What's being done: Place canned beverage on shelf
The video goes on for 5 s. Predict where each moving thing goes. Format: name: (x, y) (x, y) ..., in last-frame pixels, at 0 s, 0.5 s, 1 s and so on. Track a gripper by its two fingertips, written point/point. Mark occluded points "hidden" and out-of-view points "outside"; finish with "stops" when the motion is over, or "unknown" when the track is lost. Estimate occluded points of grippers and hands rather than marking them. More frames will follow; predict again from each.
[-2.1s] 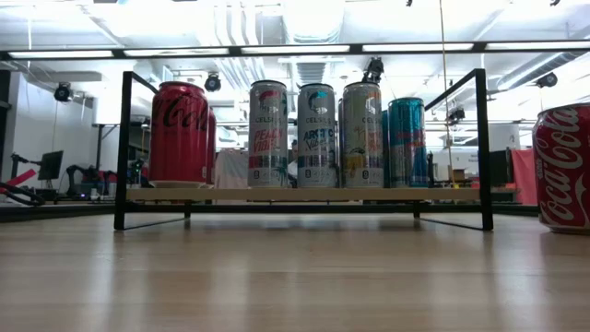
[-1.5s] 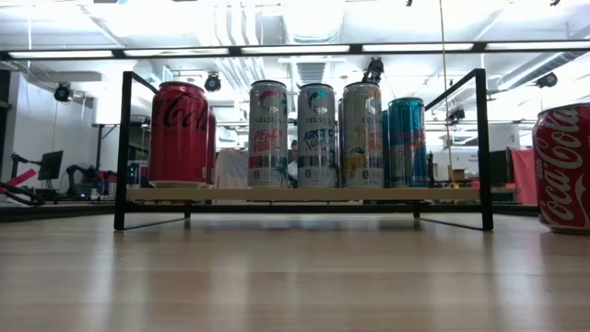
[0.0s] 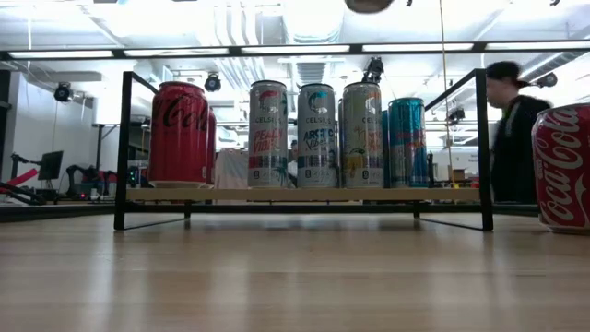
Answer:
Celsius Tropical Vibe can: (369, 3) (377, 16) (381, 35) (378, 64) (375, 92) (374, 111) (377, 118) stops
robot's right gripper: outside outside outside/(376, 2) (340, 36)/(369, 43) (351, 57)/(380, 63) (352, 61)/(381, 66) (354, 70)/(383, 73) (353, 75)/(384, 79) (350, 76)/(385, 79) (349, 77)/(387, 81) (351, 65)/(389, 71)

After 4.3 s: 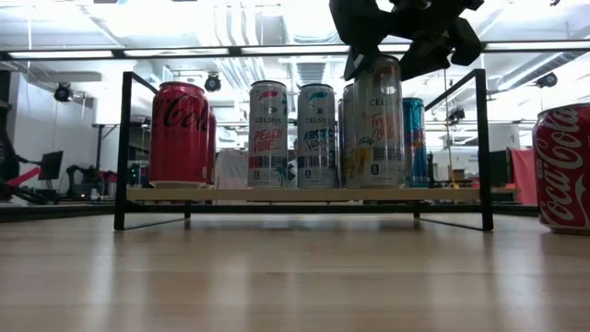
robot's right gripper: (349, 77)/(386, 81) (350, 72)/(389, 77) (355, 41)/(392, 51) outside/(368, 2) (410, 37)/(411, 37) (414, 55)/(414, 55) (400, 63)/(400, 63) (389, 68)/(389, 68) (392, 31)/(392, 31) outside outside

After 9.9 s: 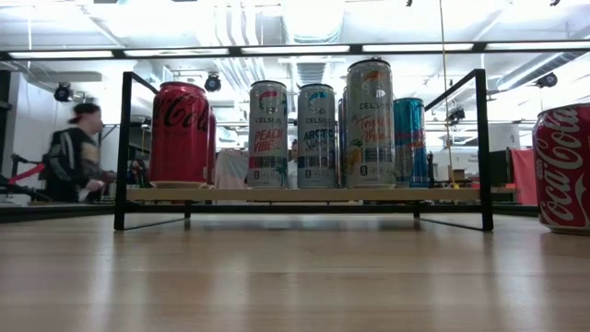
Celsius Peach Vibe can: hidden hidden hidden (7, 81) (41, 50) (112, 17) (178, 20) (245, 24) (271, 41) (268, 70) (263, 93)
robot's left gripper: outside outside outside outside outside outside outside outside (268, 12)/outside (270, 56)/(263, 52) (267, 75)/(260, 73)

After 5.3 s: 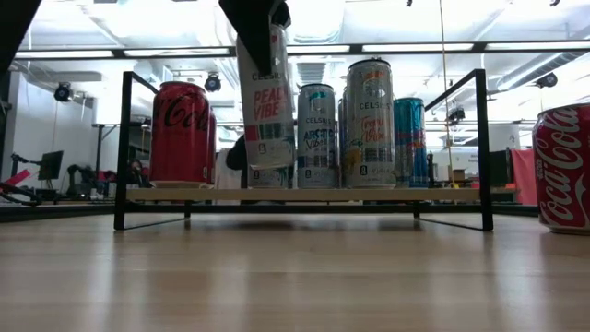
Celsius Peach Vibe can: (265, 97) (265, 101) (262, 109) (263, 111) (265, 111) (265, 111) (263, 113) (262, 114) (263, 115) (264, 119) (267, 122)
robot's left gripper: (271, 74)/(264, 72) (270, 78)/(265, 75) (265, 87)/(259, 86) (267, 87)/(262, 86) (270, 87)/(265, 85) (269, 87)/(264, 86) (268, 89)/(262, 86) (269, 90)/(263, 87) (269, 91)/(263, 88) (271, 90)/(266, 89) (273, 87)/(268, 89)

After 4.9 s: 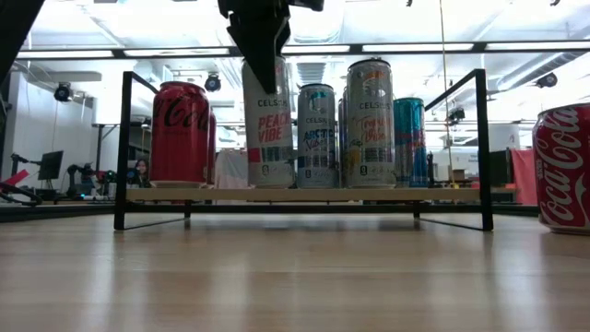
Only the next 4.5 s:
robot's left gripper: (273, 87)/(268, 89) (274, 87)/(269, 88) (275, 83)/(270, 86) (276, 81)/(270, 86) (276, 81)/(272, 85) (277, 81)/(274, 85) (279, 81)/(278, 83) (279, 81)/(278, 84) (278, 76)/(274, 81) (268, 26)/(277, 24)

